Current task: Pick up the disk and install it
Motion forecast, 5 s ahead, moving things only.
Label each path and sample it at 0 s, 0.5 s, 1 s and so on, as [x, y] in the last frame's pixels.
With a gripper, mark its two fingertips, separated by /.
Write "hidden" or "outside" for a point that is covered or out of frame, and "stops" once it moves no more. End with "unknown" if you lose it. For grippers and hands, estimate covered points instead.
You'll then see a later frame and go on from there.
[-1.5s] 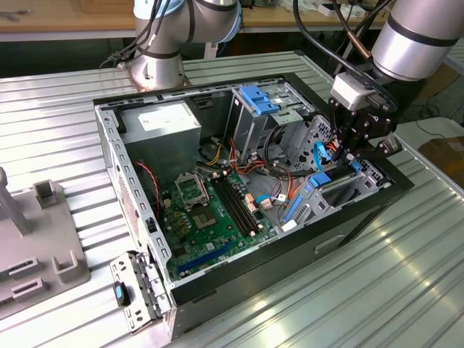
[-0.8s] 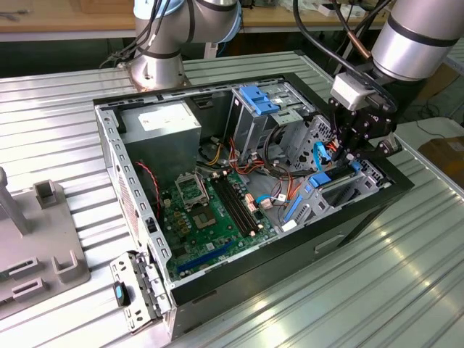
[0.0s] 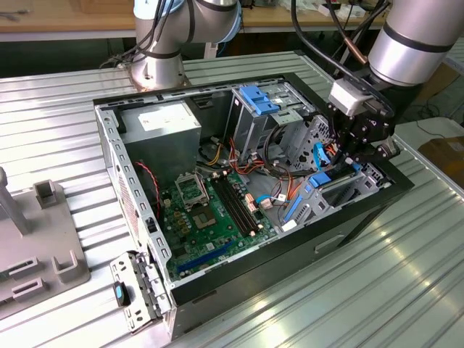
gripper: [340, 162]/[342, 164] [338, 164]/[341, 166] [338, 164]/[340, 167] [337, 165]/[340, 168] [336, 167]/[339, 169] [336, 167]/[339, 170] [334, 164]/[342, 172] [341, 154]/[349, 162] [345, 149]/[353, 157] stops

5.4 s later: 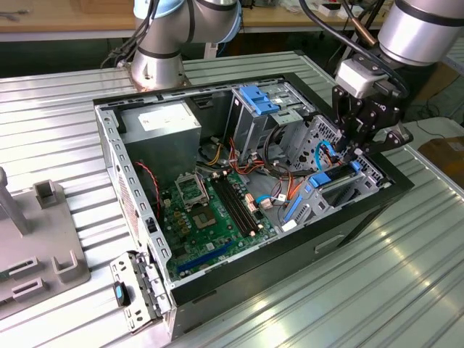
gripper: [343, 150]/[351, 158] [342, 150]/[351, 158] [342, 150]/[351, 158] [341, 148]/[350, 156] [340, 147]/[348, 155] [338, 149]/[346, 158] [336, 152]/[343, 160] [338, 154]/[341, 158] [339, 155]/[341, 158] [341, 158]/[343, 161] [340, 161]/[342, 163]

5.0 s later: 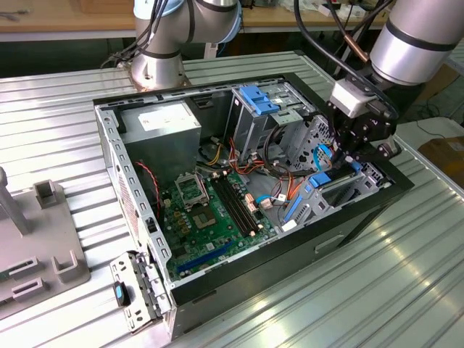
gripper: [340, 161]/[342, 163] [340, 161]/[343, 164] [342, 161]/[344, 164] [341, 163]/[344, 166] [341, 165]/[343, 167] [340, 167]/[343, 169] [339, 166]/[343, 171] [342, 160]/[348, 165] [344, 155]/[350, 161] [334, 145]/[339, 151] [330, 146]/[335, 151]

